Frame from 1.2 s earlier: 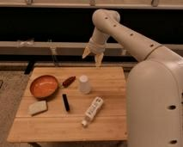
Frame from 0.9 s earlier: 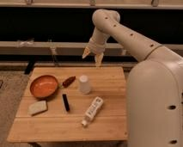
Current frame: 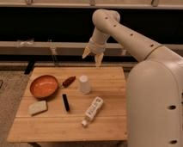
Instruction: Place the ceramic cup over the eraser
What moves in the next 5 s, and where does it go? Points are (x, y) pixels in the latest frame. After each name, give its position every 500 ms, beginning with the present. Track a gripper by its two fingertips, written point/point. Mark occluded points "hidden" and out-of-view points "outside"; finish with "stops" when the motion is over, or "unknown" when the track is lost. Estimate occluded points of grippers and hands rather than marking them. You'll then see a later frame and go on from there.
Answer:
white cup: (85, 85) (85, 85) (85, 85) (85, 85) (85, 85) (85, 85) (85, 85) (85, 85) (85, 83) (82, 82) (71, 86)
robot's right gripper: (97, 69)/(83, 59) (97, 69)/(83, 59) (97, 69)/(82, 60) (89, 75)/(74, 68) (89, 80)/(75, 74) (90, 83)/(76, 77) (89, 85)/(77, 79) (86, 84)/(81, 83) (84, 82)/(83, 81) (84, 76)/(83, 75) (75, 78)/(74, 78)

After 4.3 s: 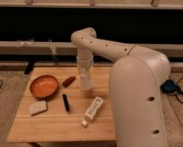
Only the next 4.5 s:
white cup: (86, 80) (76, 84) (65, 88) (64, 91) (65, 94) (67, 96) (67, 99) (66, 102) (66, 105) (68, 104)
robot's right gripper: (85, 78)/(84, 78) (80, 75)/(79, 75) (66, 84)/(65, 84) (64, 90)/(62, 90) (64, 93)/(62, 93) (65, 94)/(64, 93) (71, 97)/(58, 95) (75, 97)/(54, 95) (76, 96)/(55, 92) (81, 90)/(61, 84)

